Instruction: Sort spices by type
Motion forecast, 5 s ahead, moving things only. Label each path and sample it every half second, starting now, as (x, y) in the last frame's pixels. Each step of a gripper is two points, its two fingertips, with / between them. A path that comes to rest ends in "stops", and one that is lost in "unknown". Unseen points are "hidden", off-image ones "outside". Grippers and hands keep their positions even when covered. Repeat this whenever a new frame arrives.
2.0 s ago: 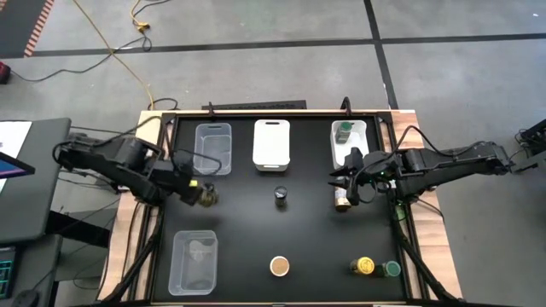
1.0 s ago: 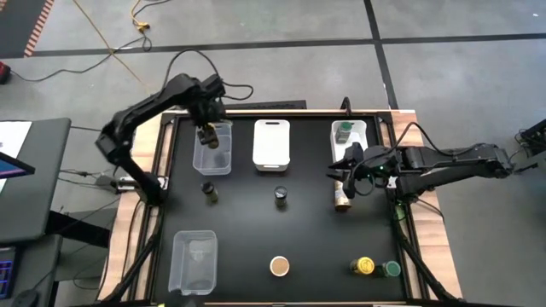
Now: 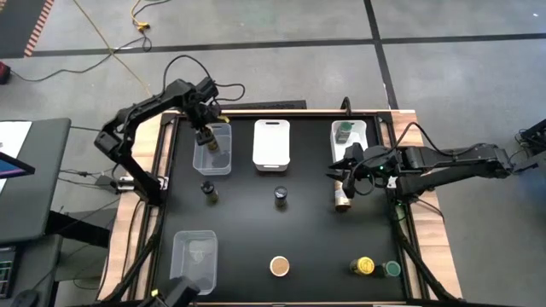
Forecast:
robot's left gripper: (204, 131)/(207, 140) (203, 128)/(206, 138) (202, 128)/(207, 138) (198, 135)/(203, 145) (198, 135)/(203, 145) (198, 135)/(203, 145) (198, 135)/(203, 145) (196, 134)/(203, 145) (191, 130)/(200, 141) (197, 137)/(207, 148) (216, 157)/(226, 168)

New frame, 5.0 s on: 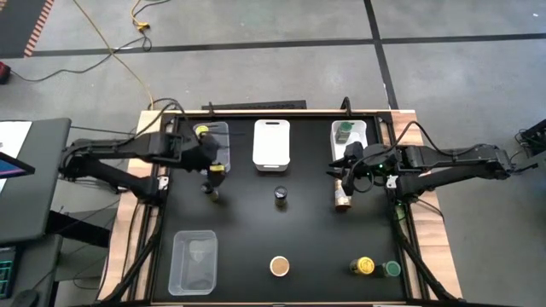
robot's left gripper: (216, 157)/(226, 168) (223, 173)/(230, 188) (239, 177)/(242, 194) (233, 178)/(234, 194) (223, 169)/(225, 186) (222, 173)/(224, 189) stops
robot's right gripper: (326, 172)/(328, 165) (330, 175)/(332, 168) (337, 174)/(338, 173) (340, 184)/(341, 184) (351, 196)/(352, 196) (351, 202)/(359, 199) (349, 199)/(367, 194) (345, 199)/(363, 194) (342, 198)/(361, 192) (337, 199)/(357, 196) (335, 199)/(354, 198)

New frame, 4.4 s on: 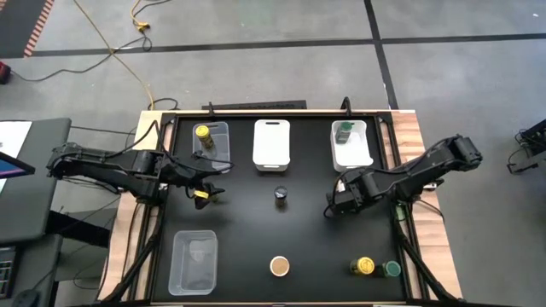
brown-lidded spice jar with white label: (341, 194) (339, 195) (336, 196) (334, 196) (323, 193) (312, 189) (320, 189) (327, 191) (308, 190) (288, 170) (284, 157)
robot's left gripper: (222, 174)/(225, 190) (222, 174)/(225, 190) (222, 174)/(225, 189) (222, 172)/(226, 187) (233, 168)/(234, 186) (257, 165)/(257, 184) (283, 172)/(282, 190) (263, 167)/(264, 186) (256, 169)/(256, 188) (266, 159)/(268, 175) (276, 148)/(277, 160)
robot's right gripper: (338, 198)/(358, 194) (337, 199)/(356, 197) (339, 201)/(354, 198) (331, 210)/(346, 204) (325, 201)/(335, 189) (319, 199)/(324, 183) (322, 200)/(327, 185) (333, 206)/(342, 192) (316, 208)/(324, 195) (288, 184)/(293, 179) (285, 169)/(289, 169)

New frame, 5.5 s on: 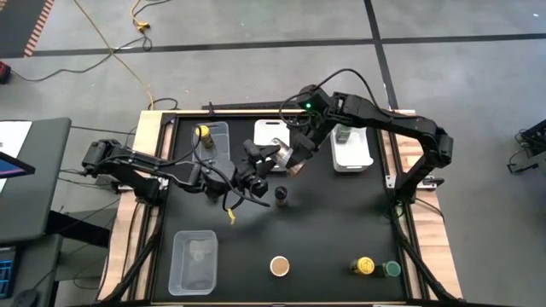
robot's left gripper: (280, 145)/(279, 157) (281, 149)/(281, 163) (281, 147)/(281, 164) (282, 148)/(282, 162) (285, 149)/(282, 160) (284, 148)/(283, 158) (284, 147)/(283, 158) (283, 145)/(283, 159) (280, 142)/(284, 160) (285, 142)/(291, 159) (289, 151)/(293, 168)
robot's right gripper: (287, 171)/(290, 172) (287, 172)/(290, 173) (287, 171)/(290, 172) (288, 173)/(291, 173) (287, 171)/(290, 171) (286, 170)/(290, 171) (286, 170)/(290, 171) (286, 160)/(290, 160) (312, 133)/(316, 127) (341, 147)/(354, 134) (335, 156)/(345, 140)

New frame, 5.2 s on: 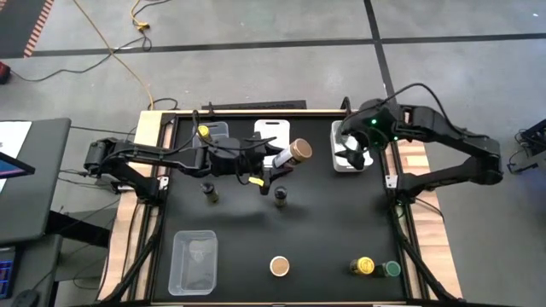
brown-lidded spice jar with white label: (292, 154) (292, 155) (292, 157) (292, 157) (292, 156) (293, 156) (301, 151) (301, 149) (293, 143) (284, 135) (279, 131)
robot's left gripper: (289, 152)/(293, 168) (288, 153)/(292, 170) (288, 153)/(292, 170) (289, 154)/(292, 171) (289, 155)/(292, 172) (287, 149)/(293, 168) (287, 150)/(292, 172) (265, 156)/(269, 179) (236, 154)/(240, 176) (226, 154)/(230, 175) (226, 155)/(230, 175)
robot's right gripper: (334, 155)/(340, 135) (318, 157)/(316, 130) (303, 168)/(297, 142) (301, 170)/(295, 146) (300, 169)/(295, 150) (300, 168)/(296, 149) (305, 161)/(303, 143) (308, 156)/(309, 140) (274, 136)/(277, 122) (274, 134)/(279, 122) (280, 137)/(283, 124)

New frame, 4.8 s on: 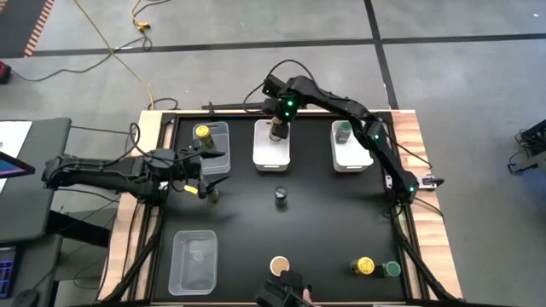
robot's right gripper: (276, 133)/(280, 121) (277, 138)/(280, 125) (278, 137)/(280, 124) (278, 136)/(281, 123) (280, 137)/(282, 124) (280, 137)/(282, 123) (280, 137)/(282, 123) (282, 137)/(284, 120) (290, 123)/(298, 108) (304, 134)/(312, 117) (325, 166)/(335, 149)

